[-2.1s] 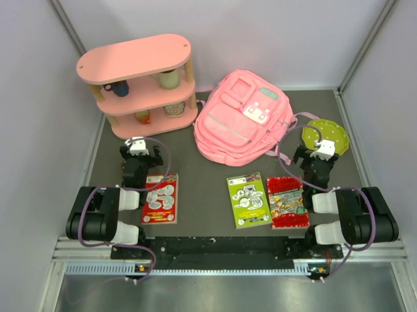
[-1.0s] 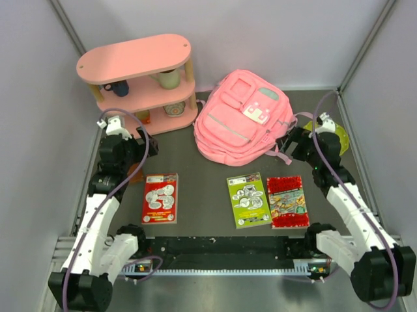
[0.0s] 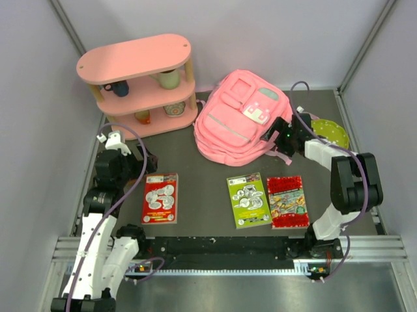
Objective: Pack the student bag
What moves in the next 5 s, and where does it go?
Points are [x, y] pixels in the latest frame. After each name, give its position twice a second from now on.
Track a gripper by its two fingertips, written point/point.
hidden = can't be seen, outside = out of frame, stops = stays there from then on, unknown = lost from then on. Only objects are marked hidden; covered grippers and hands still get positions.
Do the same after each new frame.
pink backpack: [242, 118] [242, 118] [239, 118] [238, 124] [238, 133] [238, 143] [235, 142] [231, 142] [230, 141] [229, 141] [233, 141]
robot's left gripper: [136, 164]/[156, 157] [137, 164]/[158, 159] [146, 165]/[165, 162] [174, 171]/[190, 168] [196, 177]/[211, 170] [204, 176]/[204, 176] [193, 158]/[193, 158] [191, 159]/[191, 159] [190, 160]/[190, 160] [191, 158]/[191, 158] [183, 155]/[198, 153]
robot's right gripper: [261, 139]/[276, 149] [261, 139]/[271, 147] [263, 139]/[263, 139] [260, 143]/[260, 143] [256, 161]/[256, 161] [257, 166]/[257, 167] [262, 156]/[277, 163] [259, 156]/[271, 167] [259, 156]/[271, 168] [259, 156]/[270, 168] [265, 156]/[265, 156]

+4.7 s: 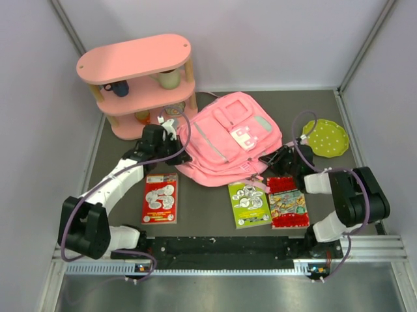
pink backpack: [229, 140] [236, 142] [237, 143] [237, 144] [238, 146] [236, 145] [233, 143] [230, 141] [228, 144] [231, 145] [232, 144]
robot's left gripper: [191, 159]/[191, 159] [179, 146]/[197, 144] [232, 186]/[249, 190] [251, 193]/[266, 196] [254, 189]/[266, 190] [260, 180]/[265, 181] [258, 180]/[258, 180] [235, 186]/[235, 186] [237, 189]/[237, 189] [245, 186]/[245, 186] [246, 188]/[246, 188]
robot's right gripper: [260, 158]/[263, 161] [269, 156]/[269, 156] [269, 161]/[269, 161] [270, 168]/[270, 168] [271, 168]/[271, 168] [271, 167]/[271, 167] [271, 163]/[271, 163] [268, 151]/[268, 151] [269, 143]/[282, 153] [255, 173]/[263, 183] [256, 171]/[256, 171]

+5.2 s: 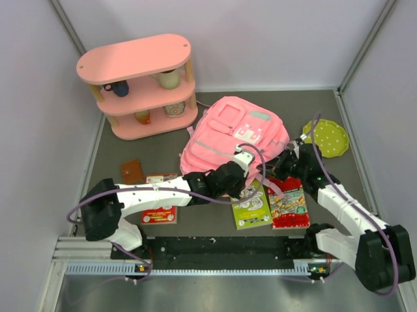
pink backpack: [233, 142] [229, 141] [235, 144] [238, 146] [238, 142] [239, 143] [242, 148] [242, 148] [242, 148] [242, 147] [243, 143]
robot's left gripper: [244, 186]/[244, 186] [216, 189]/[216, 189] [233, 191]/[233, 191] [244, 193]/[244, 193] [227, 190]/[227, 190] [215, 186]/[215, 186] [233, 189]/[233, 189] [232, 189]/[232, 189] [233, 187]/[233, 187] [233, 190]/[233, 190] [221, 179]/[221, 179]
robot's right gripper: [259, 167]/[259, 167] [262, 155]/[264, 157] [256, 166]/[265, 175] [254, 176]/[256, 179] [261, 168]/[261, 168] [263, 156]/[272, 166] [249, 174]/[255, 185] [247, 171]/[254, 181] [250, 178]/[257, 189] [242, 177]/[247, 185] [250, 176]/[250, 176]

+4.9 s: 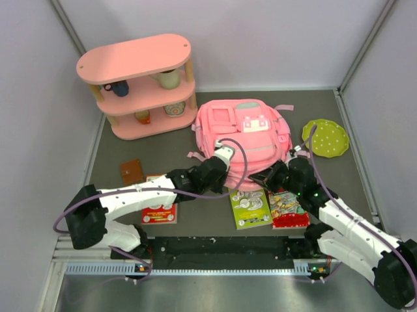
pink backpack: [243, 144] [246, 140] [244, 143] [242, 145] [241, 147] [242, 146] [241, 145] [240, 144] [234, 144] stops
robot's left gripper: [223, 180]/[223, 180] [222, 171]/[222, 171] [215, 186]/[215, 186] [218, 182]/[218, 182] [218, 183]/[218, 183] [220, 180]/[220, 180] [214, 174]/[214, 174] [193, 157]/[206, 159] [161, 138]/[183, 137] [179, 152]/[201, 153] [208, 189]/[228, 194]
robot's right gripper: [250, 176]/[250, 176] [251, 172]/[251, 172] [246, 168]/[254, 177] [231, 172]/[238, 182] [221, 168]/[227, 177] [227, 168]/[227, 168] [238, 166]/[238, 166] [236, 167]/[236, 167] [204, 156]/[205, 157] [251, 152]/[267, 158] [262, 187]/[280, 194]

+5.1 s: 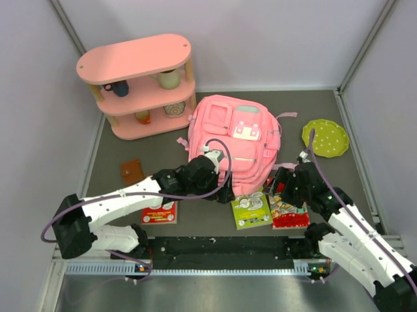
green book: [250, 201] [248, 202] [246, 203] [244, 203] [243, 203] [242, 204] [245, 211] [247, 207] [248, 187] [238, 170] [231, 171]
robot's left gripper: [214, 193]/[234, 198] [220, 207]/[239, 212] [221, 211]/[240, 216] [225, 214]/[241, 218] [225, 214]/[239, 218] [223, 213]/[237, 218] [217, 191]/[236, 199] [208, 180]/[228, 185] [215, 174]/[233, 178] [215, 166]/[230, 166] [229, 159]/[236, 162]
robot's right gripper: [264, 191]/[281, 198] [256, 197]/[272, 203] [249, 206]/[263, 210] [247, 208]/[257, 212] [252, 208]/[256, 209] [253, 209]/[254, 209] [258, 216]/[259, 217] [260, 214]/[260, 214] [261, 196]/[261, 196] [251, 179]/[251, 179] [244, 180]/[244, 180]

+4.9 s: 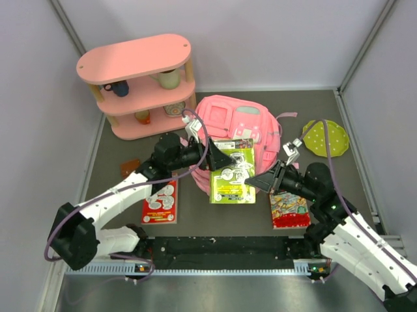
green book: [233, 172] [224, 168] [218, 141] [222, 135] [224, 134] [246, 138] [271, 151] [277, 158] [276, 159] [276, 160] [279, 163]
robot's left gripper: [224, 159]/[235, 160] [226, 156]/[228, 157] [211, 131]/[214, 130] [218, 122]/[220, 120] [221, 124]/[222, 122] [217, 132]/[226, 126] [202, 163]/[219, 173] [208, 176]/[219, 191] [210, 175]/[220, 189] [216, 183]/[217, 185] [221, 174]/[221, 174]
robot's right gripper: [246, 180]/[246, 180] [244, 171]/[252, 172] [242, 172]/[251, 179] [234, 157]/[238, 166] [231, 146]/[230, 150] [238, 151]/[238, 152] [274, 161]/[277, 163] [275, 168]/[278, 170] [274, 168]/[277, 170] [274, 169]/[277, 171] [280, 173]/[283, 175]

